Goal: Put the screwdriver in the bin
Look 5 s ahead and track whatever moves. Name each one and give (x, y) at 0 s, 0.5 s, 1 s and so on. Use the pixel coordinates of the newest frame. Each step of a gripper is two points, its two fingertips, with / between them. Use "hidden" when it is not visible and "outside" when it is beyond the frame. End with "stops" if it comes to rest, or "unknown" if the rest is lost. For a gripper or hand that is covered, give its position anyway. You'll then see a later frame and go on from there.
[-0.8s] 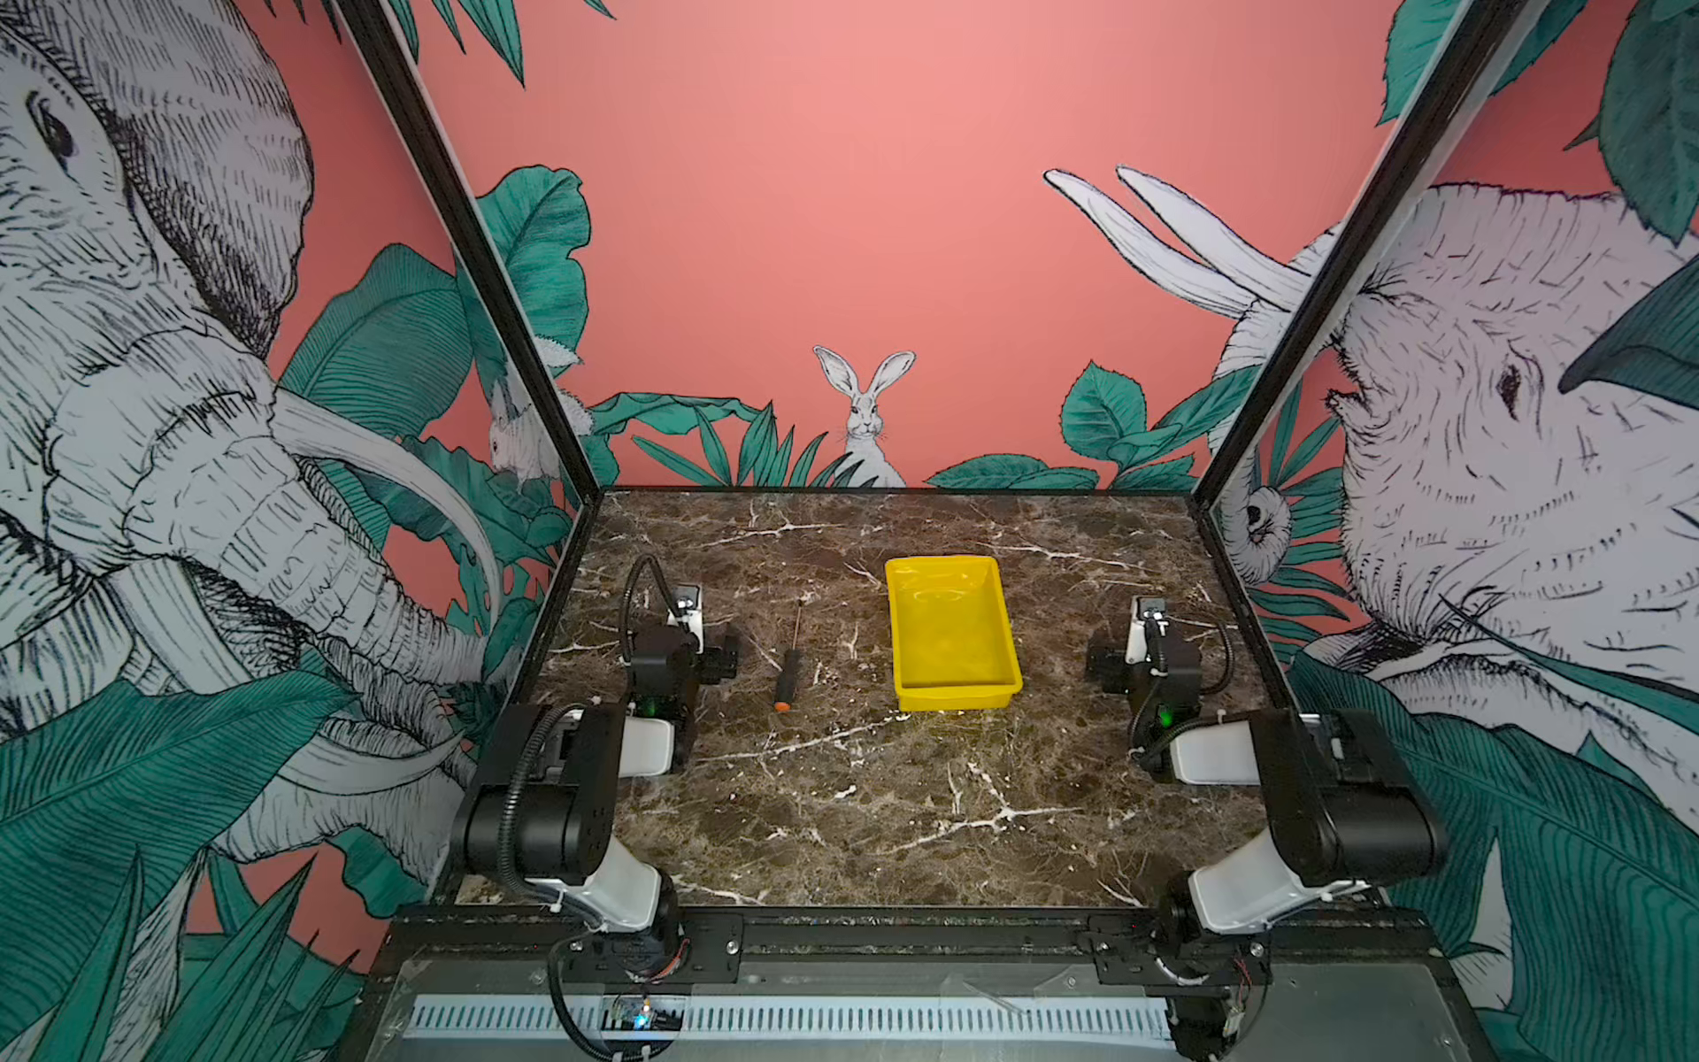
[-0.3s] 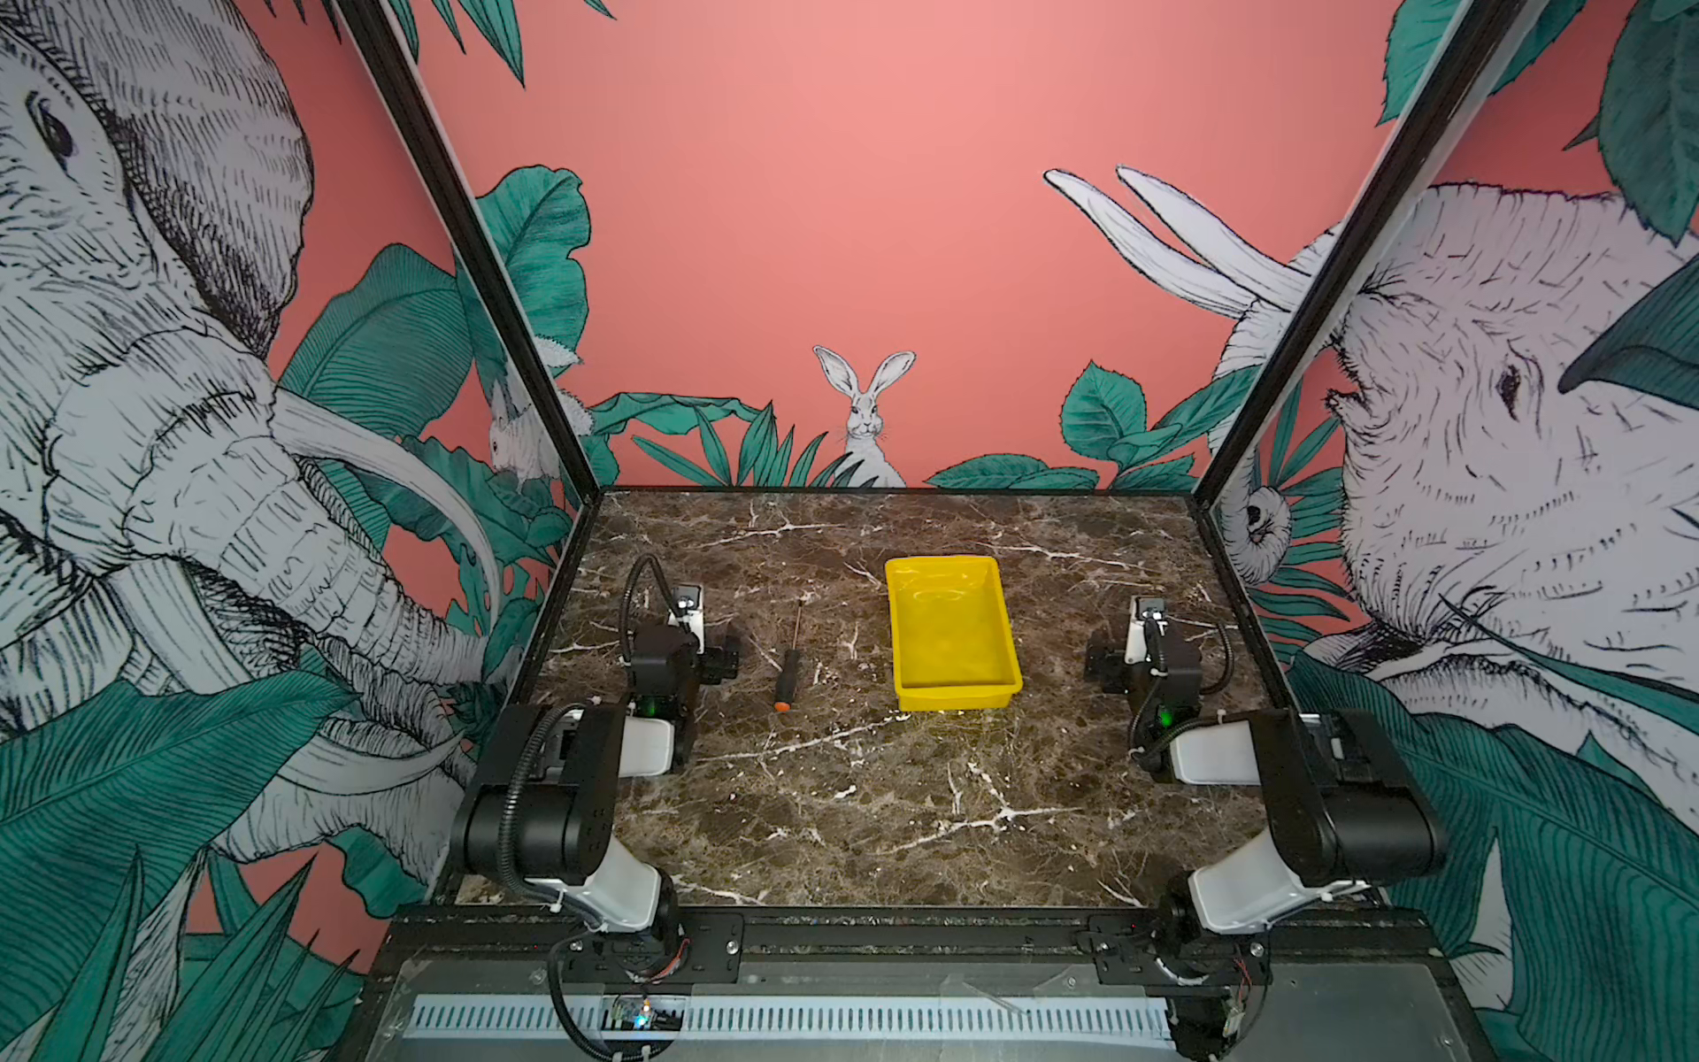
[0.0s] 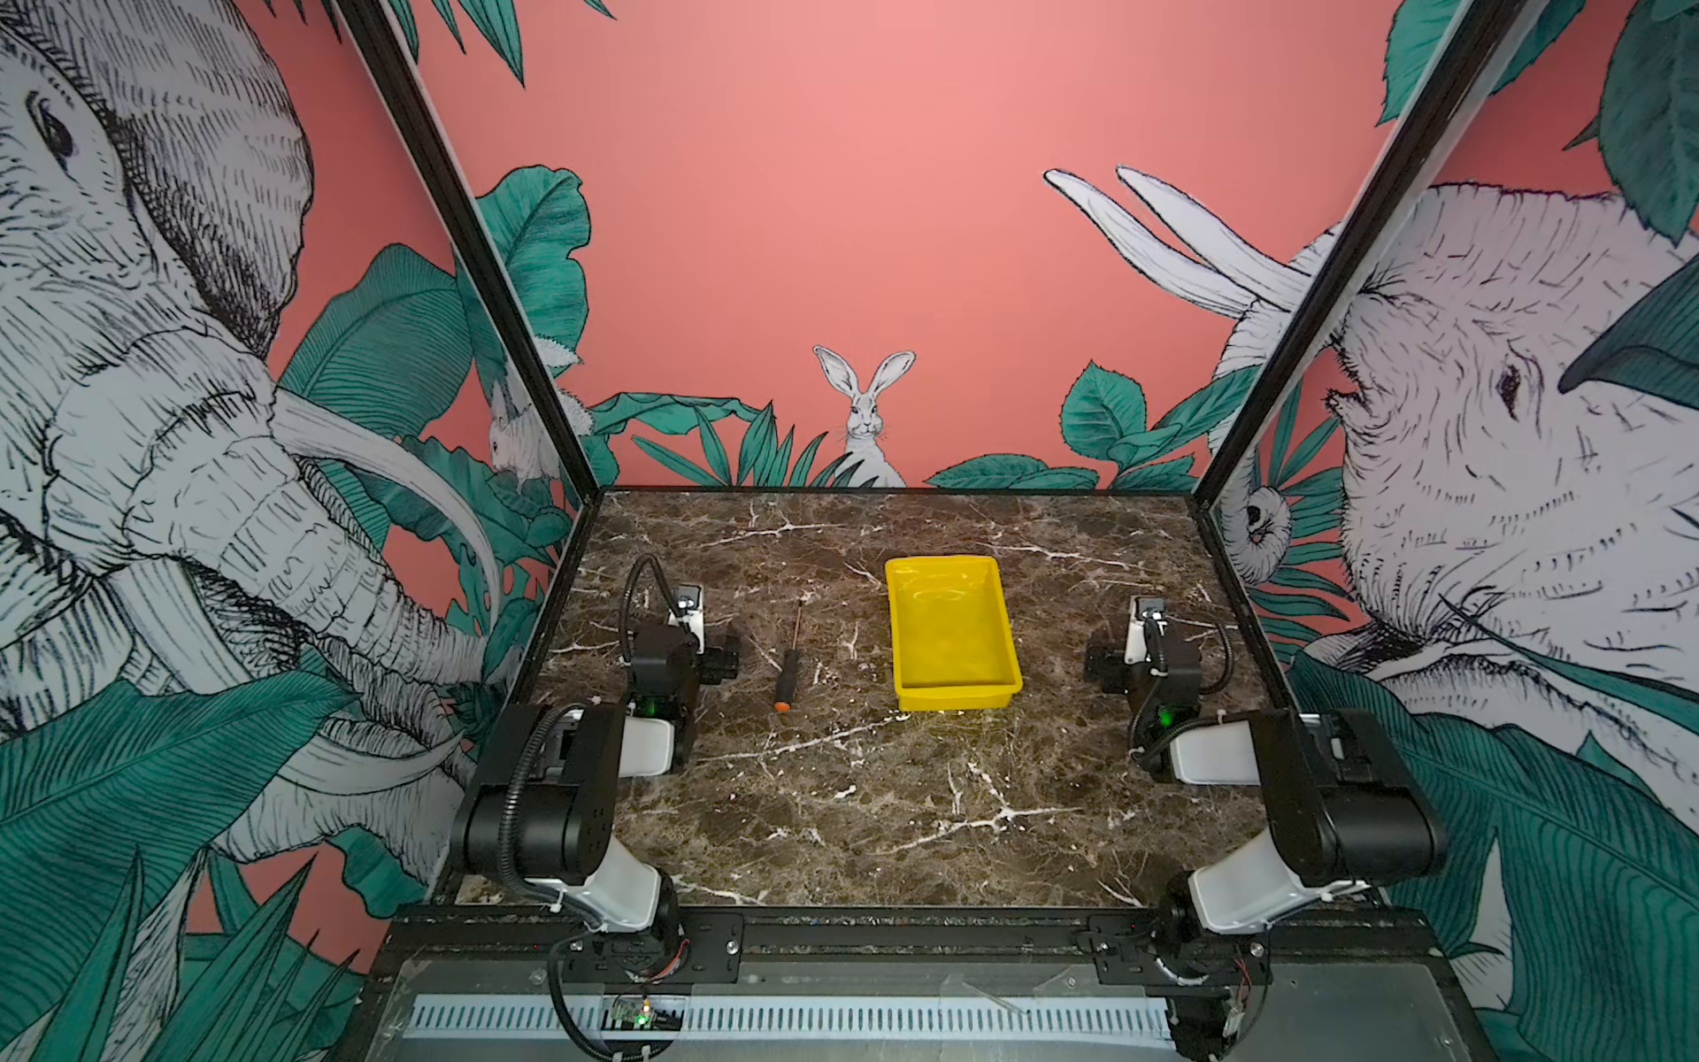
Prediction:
left gripper: (682, 592)/(696, 592) (680, 592)/(693, 592) (645, 535)/(670, 532) (699, 620)/(733, 621) (743, 663)/(779, 667) (769, 672)/(803, 677) (774, 672)/(803, 677) (777, 672)/(799, 677) (833, 655)/(852, 661) (916, 638)/(935, 646) (920, 644)/(939, 654)
right gripper: (1139, 600)/(1155, 600) (1139, 600)/(1155, 600) (1185, 536)/(1208, 536) (1161, 564)/(1185, 564) (1141, 581)/(1165, 581) (1130, 584)/(1154, 584) stops

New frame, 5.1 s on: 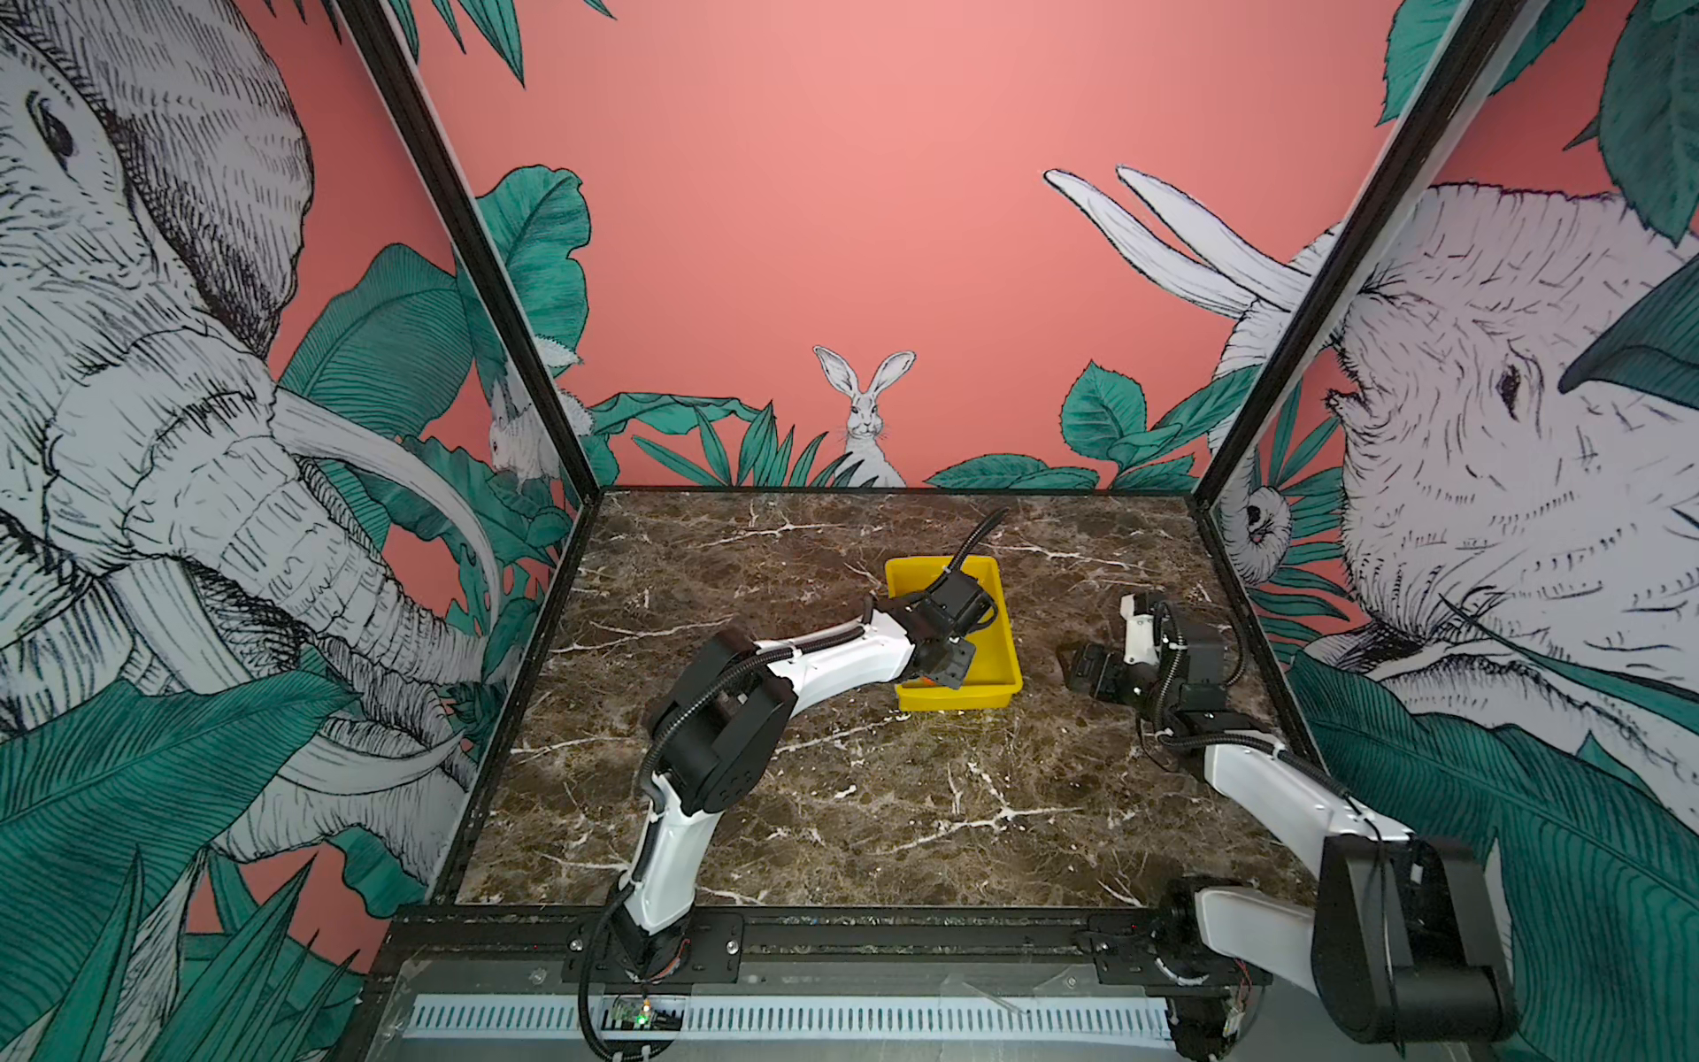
left gripper: (921, 645)/(940, 656) (925, 628)/(952, 642) (875, 569)/(905, 576) (785, 537)/(814, 537) (718, 553)/(747, 553) (691, 565)/(720, 565) (694, 574)/(721, 576) (683, 580)/(707, 581) stops
right gripper: (1126, 597)/(1150, 597) (1126, 596)/(1150, 596) (1136, 590)/(1160, 590) (1162, 593)/(1186, 593) (1173, 597)/(1197, 597) (1186, 599)/(1208, 599) (1200, 598)/(1221, 602) (1167, 583)/(1190, 586) (1158, 577)/(1181, 579) (1153, 581)/(1177, 581) (1138, 598)/(1158, 598)

